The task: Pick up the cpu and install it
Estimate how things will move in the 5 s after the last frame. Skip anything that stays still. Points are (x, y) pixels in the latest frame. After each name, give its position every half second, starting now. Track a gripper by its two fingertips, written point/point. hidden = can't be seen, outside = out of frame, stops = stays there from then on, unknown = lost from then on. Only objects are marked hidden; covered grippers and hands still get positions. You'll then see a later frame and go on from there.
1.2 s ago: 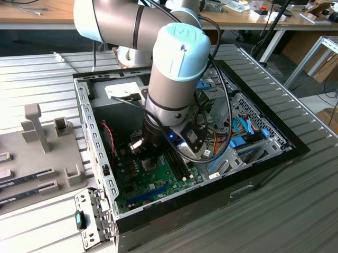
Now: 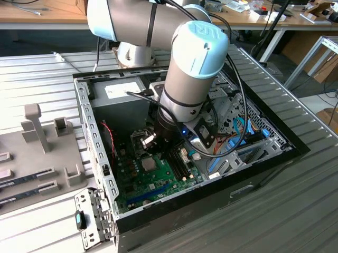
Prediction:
gripper: (161, 157)/(161, 157) (162, 155)/(161, 155) (162, 155)/(162, 155) (162, 155)/(162, 155) (160, 151)/(160, 151) (158, 145)/(157, 145) (159, 135)/(159, 135) (158, 135)/(158, 135) (157, 136)/(157, 136) (157, 134)/(157, 135) (156, 132)/(156, 132)

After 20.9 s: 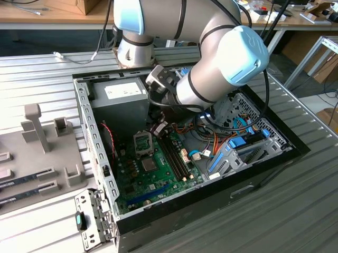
gripper: (151, 129)/(150, 129) (151, 128)/(151, 128) (151, 128)/(151, 128) (151, 127)/(151, 128) (151, 127)/(151, 127) (151, 127)/(151, 127) (151, 127)/(151, 127) (152, 127)/(151, 127) (152, 129)/(152, 129) (154, 132)/(154, 132) (156, 136)/(156, 136)

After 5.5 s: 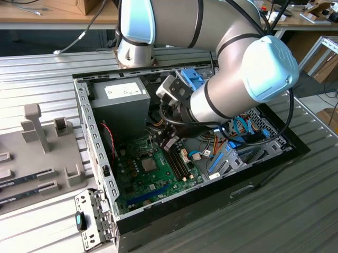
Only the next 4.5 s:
metal CPU socket cover: (146, 152) (148, 164) stops
gripper: (158, 141)/(158, 141) (159, 142)/(159, 142) (160, 141)/(160, 142) (159, 137)/(159, 137) (158, 133)/(158, 133) (158, 132)/(158, 132) (157, 130)/(157, 130) (153, 129)/(153, 130) (150, 130)/(150, 131) (150, 132)/(150, 132)

